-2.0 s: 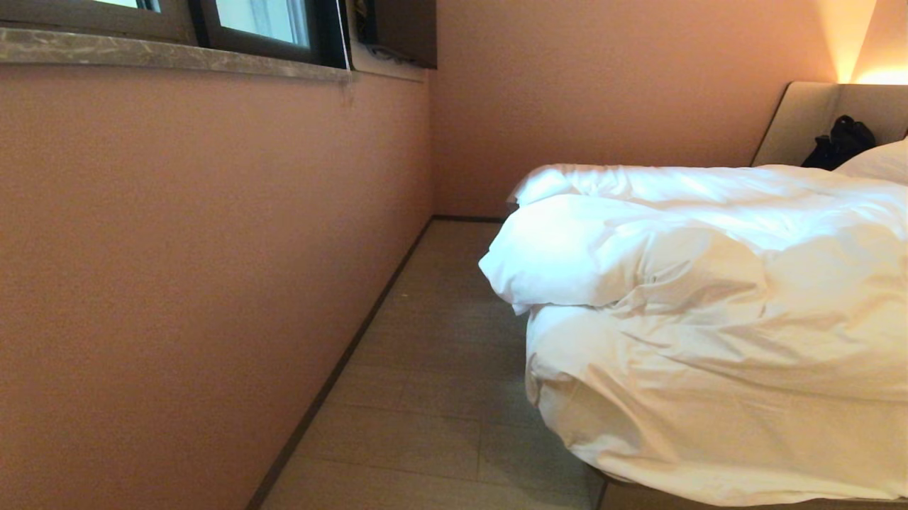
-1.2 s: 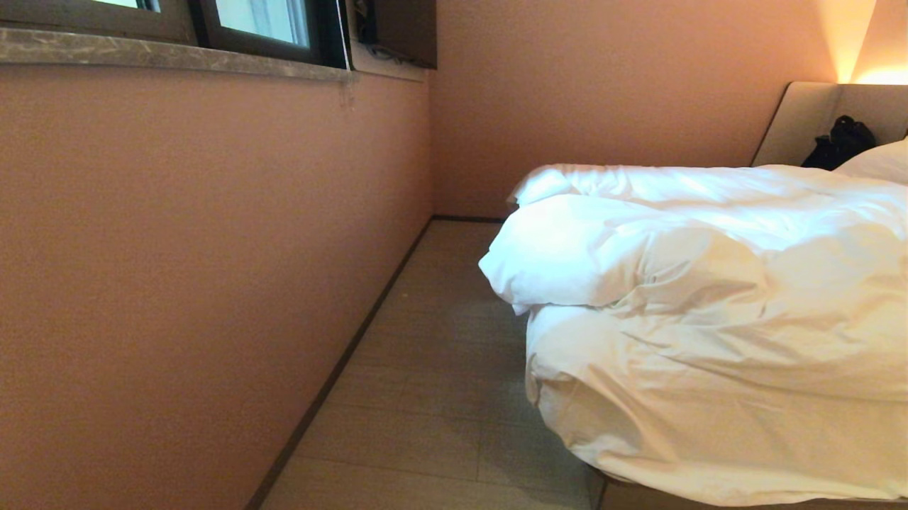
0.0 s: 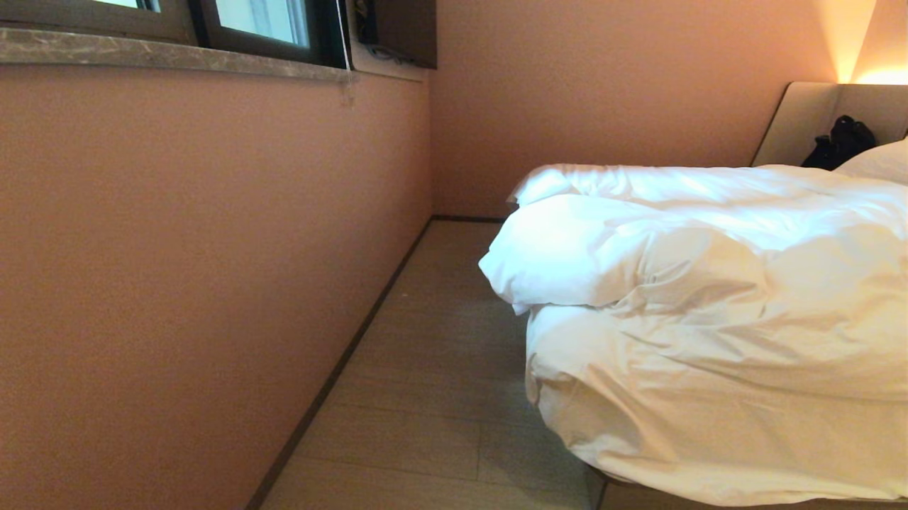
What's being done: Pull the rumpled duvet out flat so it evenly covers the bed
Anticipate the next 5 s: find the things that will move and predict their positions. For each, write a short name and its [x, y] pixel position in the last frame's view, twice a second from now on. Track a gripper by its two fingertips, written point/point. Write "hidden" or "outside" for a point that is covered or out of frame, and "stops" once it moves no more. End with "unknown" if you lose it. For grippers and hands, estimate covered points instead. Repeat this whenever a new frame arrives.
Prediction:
white duvet: [731, 309] [732, 312] [738, 324] [739, 327] [721, 327] [698, 326] [674, 325] [651, 324] [628, 322] [611, 321] [596, 320]

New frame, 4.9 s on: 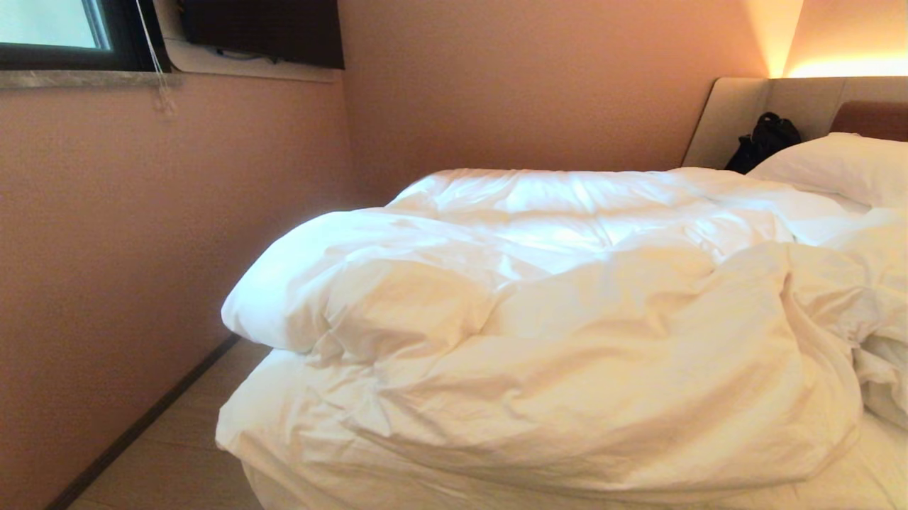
white duvet: [596, 320] [596, 320] [595, 313] [593, 303] [582, 303] [558, 306] [540, 310] [518, 313] [484, 315] [445, 315] [432, 315]

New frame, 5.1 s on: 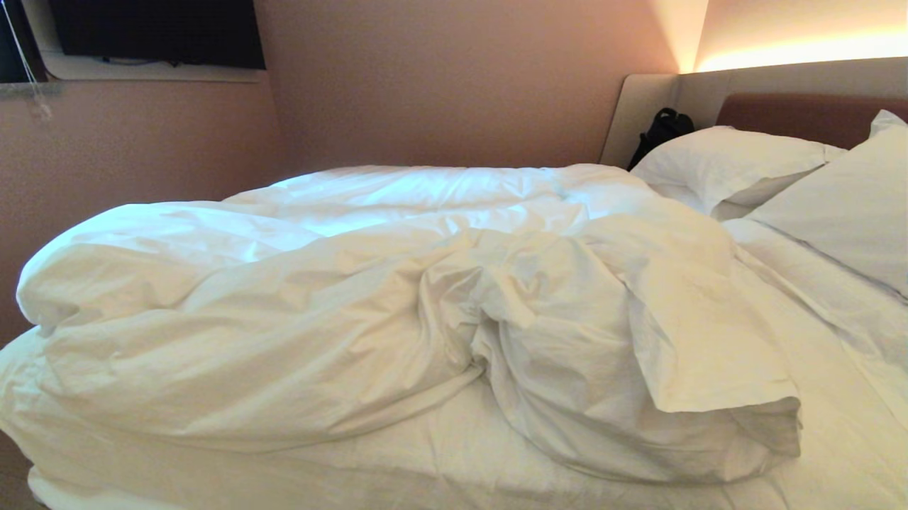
robot's right gripper: outside outside outside [847, 350]/[848, 350] [893, 309]/[893, 309] [837, 322]/[837, 322] [794, 354]/[795, 354] [782, 358]/[795, 378] [786, 351]/[803, 378] [781, 347]/[796, 376] [735, 354]/[750, 376]

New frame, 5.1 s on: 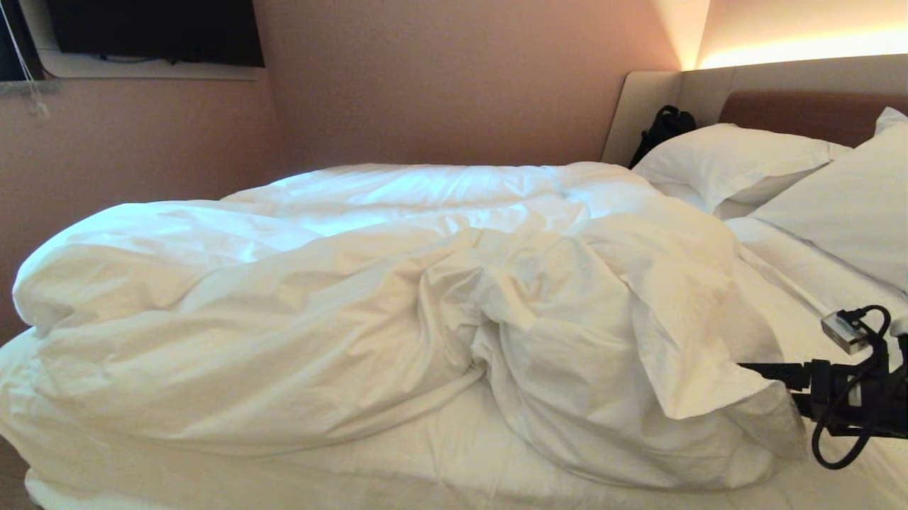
white duvet: [431, 315] [431, 315] [433, 315] [442, 314] [461, 309] [474, 312] [475, 326] [477, 336] [480, 340] stops
robot's right gripper: [724, 355]/[738, 375] [709, 359]/[726, 378] [720, 366]/[724, 371] [738, 358]/[738, 358] [857, 283]/[858, 284] outside stops

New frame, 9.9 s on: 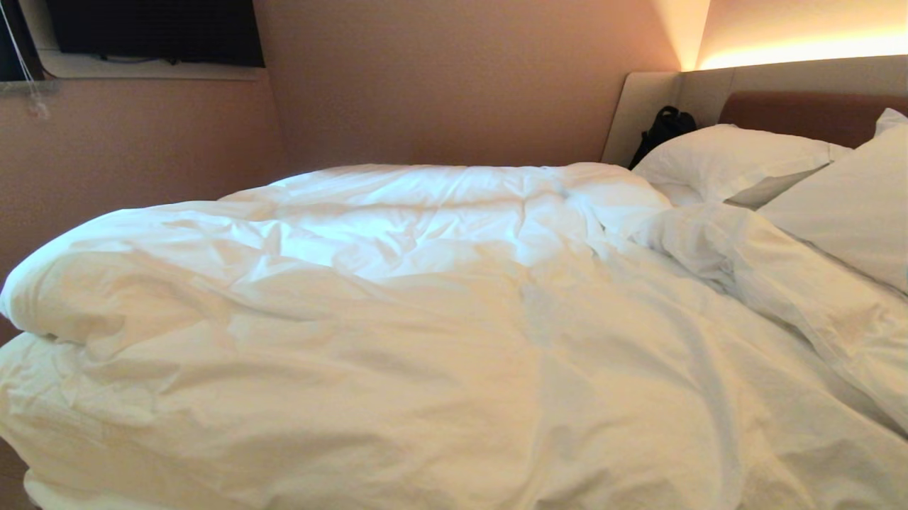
robot's right gripper: outside outside outside outside outside outside outside outside outside [880, 490]/[880, 489] [843, 459]/[843, 458]

